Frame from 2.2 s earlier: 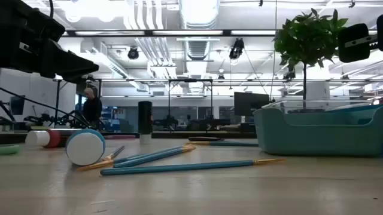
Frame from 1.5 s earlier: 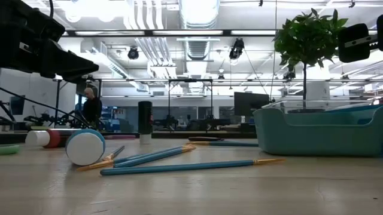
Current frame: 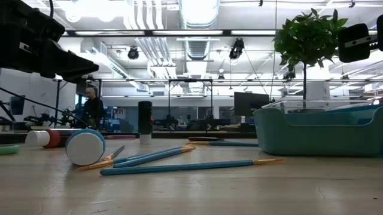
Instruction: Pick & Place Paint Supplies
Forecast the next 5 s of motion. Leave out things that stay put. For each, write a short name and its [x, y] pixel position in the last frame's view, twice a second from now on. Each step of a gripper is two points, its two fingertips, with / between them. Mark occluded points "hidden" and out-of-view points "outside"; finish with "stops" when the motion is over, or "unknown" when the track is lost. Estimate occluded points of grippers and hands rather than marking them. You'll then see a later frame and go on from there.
robot's left gripper: [98, 69]/[92, 66] [98, 69]/[92, 66] [98, 69]/[92, 66] [98, 69]/[92, 66] [98, 69]/[93, 66] [95, 73]/[93, 62] [99, 58]/[94, 49] outside outside outside outside
robot's right gripper: outside outside outside outside [372, 5]/[372, 5] outside outside outside outside outside outside

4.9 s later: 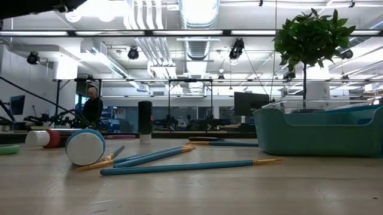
robot's left gripper: outside outside/[112, 3] outside [136, 54]/[145, 56] [120, 101]/[123, 104] [114, 124]/[115, 127] [121, 127]/[123, 128] [121, 130]/[124, 131] [121, 131]/[124, 133] [119, 140]/[122, 142] [119, 142]/[120, 143]

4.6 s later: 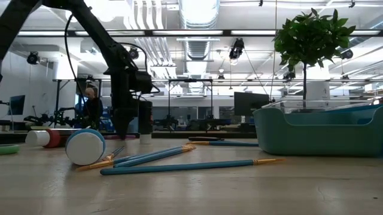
pink-handled scissors: [114, 137] [114, 137] [115, 132] [124, 106] [155, 58] [189, 19] [214, 13] [224, 15] [230, 17] stops
robot's left gripper: [119, 141]/[121, 143] [120, 142]/[120, 142] [122, 138]/[122, 138] [139, 102]/[140, 102] [168, 40]/[168, 40] outside outside outside outside outside outside
robot's right gripper: outside outside outside outside outside outside outside outside [227, 3]/[238, 1] [221, 7]/[232, 4] [220, 6]/[232, 4]

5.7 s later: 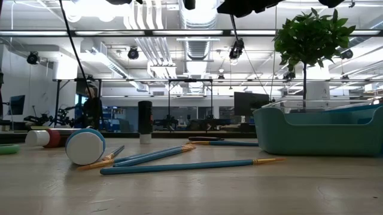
pink-handled scissors: [233, 20] [236, 21] [251, 22] [266, 23] [281, 24] [281, 44] [284, 63] [293, 81] [301, 96] [303, 98] [305, 103]
robot's left gripper: outside outside outside outside [201, 18]/[201, 8] [195, 24]/[194, 15] [186, 36]/[182, 28] [179, 22]/[174, 13] [160, 8]/outside outside outside
robot's right gripper: [218, 11]/[230, 9] [221, 11]/[226, 10] [223, 10]/[224, 10] [234, 7]/[235, 6] [263, 18]/[264, 17] [283, 48]/[284, 47] [301, 70]/[301, 69] [309, 87]/[309, 87] [314, 96]/[313, 96] [313, 100]/[313, 100] [318, 113]/[318, 112]

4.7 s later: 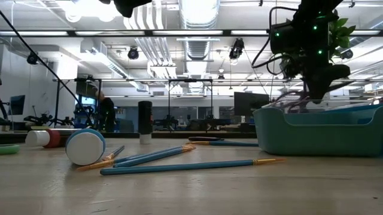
pink-handled scissors: [303, 99] [307, 106] [308, 110] stops
robot's left gripper: outside outside outside outside [152, 1]/outside [152, 5]/outside [155, 9]/outside [153, 12]/[151, 2] [148, 10]/outside stops
robot's right gripper: [317, 103]/[316, 103] [316, 115]/[315, 115] [316, 119]/[316, 119] [314, 121]/[311, 118] [307, 111]/[305, 108] [287, 78]/[287, 79] [251, 57]/[252, 61] [226, 86]/[230, 88] [212, 109]/[217, 109] [211, 123]/[216, 122] [222, 134]/[228, 134]

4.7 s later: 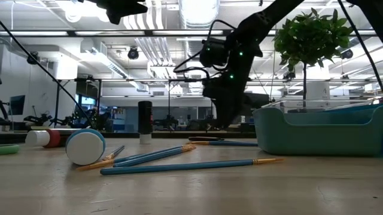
red and black scissors: [212, 140] [212, 140] [212, 140] [211, 139] [208, 136] [208, 131] [207, 131] [206, 131] [206, 131] [207, 125] [210, 104]
robot's right gripper: [219, 127]/[225, 127] [228, 141]/[234, 140] [233, 142]/[238, 141] [237, 144]/[238, 144] [237, 140]/[237, 140] [239, 141]/[239, 141] [238, 143]/[239, 143] [236, 144]/[236, 144] [237, 147]/[238, 147] [233, 135]/[233, 135] [237, 106]/[238, 106]

